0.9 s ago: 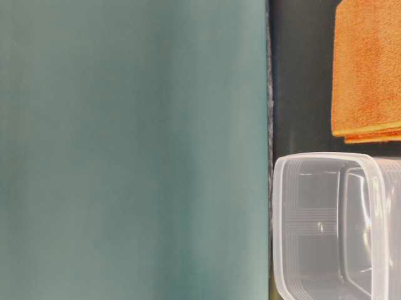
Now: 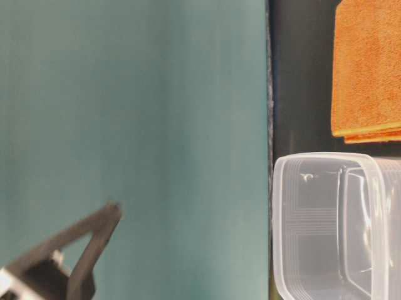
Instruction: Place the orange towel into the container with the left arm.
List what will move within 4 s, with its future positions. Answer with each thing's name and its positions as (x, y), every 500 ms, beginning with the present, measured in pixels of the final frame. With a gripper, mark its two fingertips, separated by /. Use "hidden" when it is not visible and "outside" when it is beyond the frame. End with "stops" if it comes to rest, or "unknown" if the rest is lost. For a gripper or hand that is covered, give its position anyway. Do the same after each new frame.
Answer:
orange towel: (371, 69) (371, 69) (371, 69) (371, 69) (316, 126) (261, 183) (219, 230) (238, 230) (257, 231)
black robot gripper: (115, 204)/(120, 213) (178, 102)/(183, 112) (347, 23)/(350, 33) (400, 17)/(400, 27) (330, 92)/(331, 102) (258, 169)/(260, 177) (202, 231)/(205, 239) (220, 230)/(224, 238) (239, 228)/(242, 237)

